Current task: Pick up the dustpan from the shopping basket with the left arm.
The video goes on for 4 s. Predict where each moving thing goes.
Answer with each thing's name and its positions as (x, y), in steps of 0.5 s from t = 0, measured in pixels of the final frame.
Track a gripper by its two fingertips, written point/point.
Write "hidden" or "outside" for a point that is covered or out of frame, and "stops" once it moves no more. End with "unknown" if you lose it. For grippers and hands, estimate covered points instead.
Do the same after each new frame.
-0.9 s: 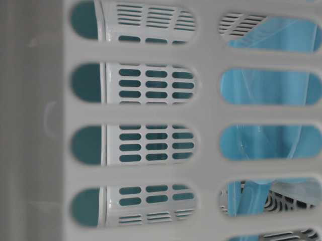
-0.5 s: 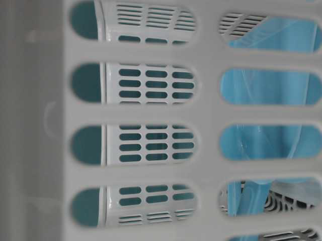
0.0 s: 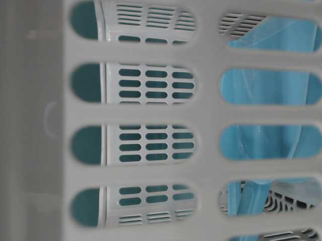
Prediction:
blue plastic dustpan: (272, 108) (272, 108) (272, 108) (265, 107) (232, 103) (211, 100) hidden hidden hidden
black robot gripper: outside (84, 203)/(80, 195) (154, 207)/(153, 183) (242, 206)/(237, 176) (211, 198)/(206, 179) (192, 194)/(187, 181) outside outside outside

